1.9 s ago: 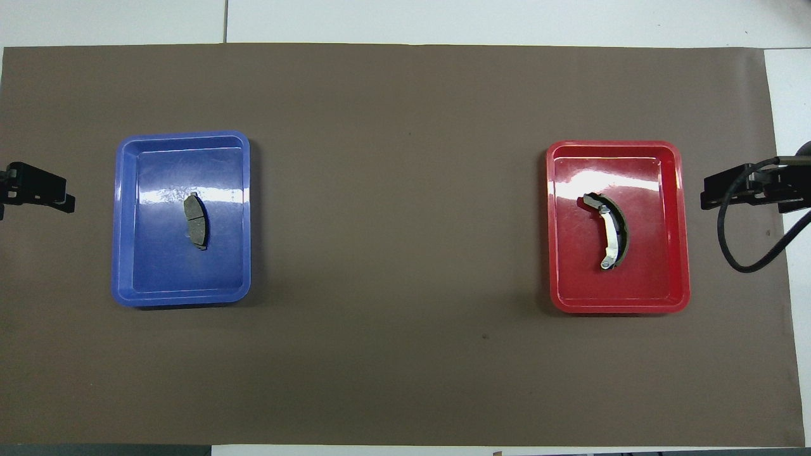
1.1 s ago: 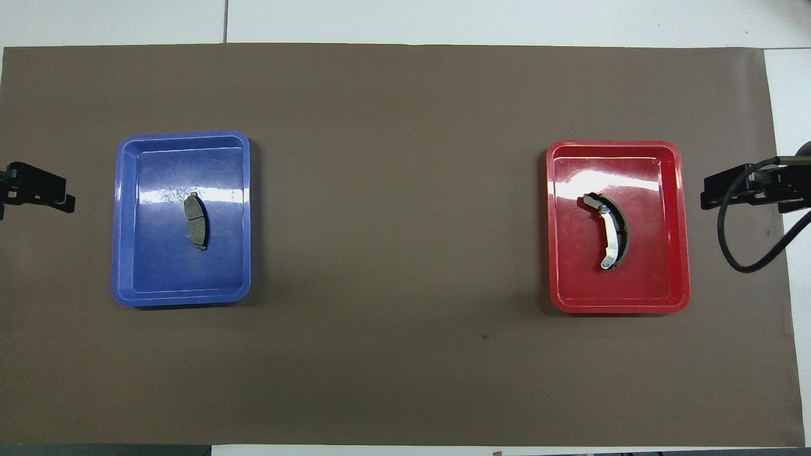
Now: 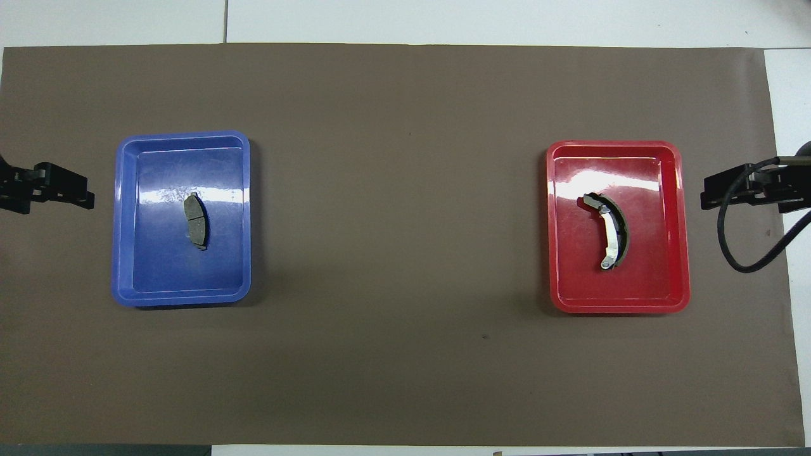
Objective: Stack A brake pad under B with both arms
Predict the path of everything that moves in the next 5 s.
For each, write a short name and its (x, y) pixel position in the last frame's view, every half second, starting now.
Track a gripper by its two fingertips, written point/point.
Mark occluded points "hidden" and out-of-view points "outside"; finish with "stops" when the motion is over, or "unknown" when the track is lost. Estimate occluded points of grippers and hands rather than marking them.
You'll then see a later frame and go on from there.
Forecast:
small grey brake pad: (196, 220) (196, 220) (196, 220) (196, 220) (214, 214) hidden hidden (395, 243) (395, 243) (395, 243) hidden
curved silver and black brake shoe: (610, 231) (610, 231) (610, 231) (610, 231) (610, 231) (610, 231) (610, 231) (606, 227) (589, 214) (491, 228) (412, 236)
robot's left gripper: (84, 198)/(23, 204) (176, 219)/(127, 222) (210, 228)/(170, 232) (204, 222)/(186, 224) (208, 213)/(189, 214) (333, 235)/(315, 234) (402, 250)/(383, 247) (375, 239)/(329, 236) (227, 207)/(174, 212) (80, 211)/(16, 216) (65, 209)/outside
robot's right gripper: (782, 203)/(708, 200) (782, 203)/(708, 200) (782, 204)/(708, 200) (720, 199)/(657, 199) (658, 214)/(608, 217) (647, 229)/(602, 234) (638, 234)/(596, 239) (624, 236)/(604, 238) (611, 225)/(590, 225) (506, 240)/(484, 237) (429, 246)/(408, 244)

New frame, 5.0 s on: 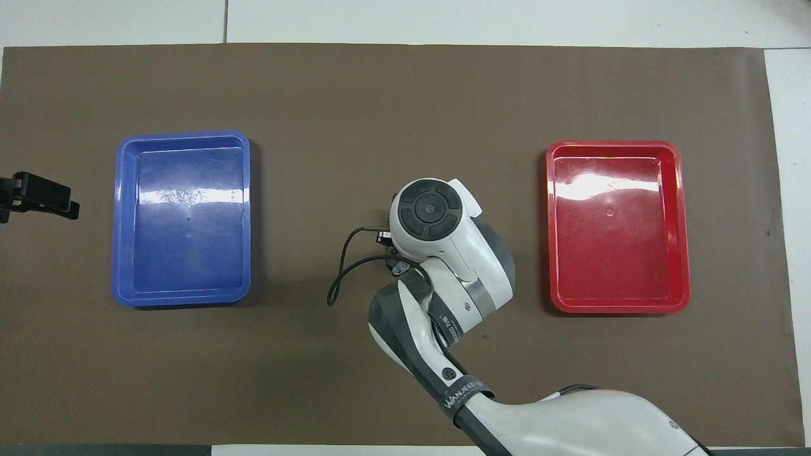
robot's right gripper: (427, 246)/(406, 243) (424, 246)/(404, 243) (416, 251)/(396, 248) (417, 251)/(397, 249) (417, 251)/(397, 249) (428, 253)/(385, 248) (473, 215)/(425, 208) (607, 207)/(551, 203) (709, 218)/(652, 215) (766, 218)/(699, 212) (805, 205)/(728, 202)

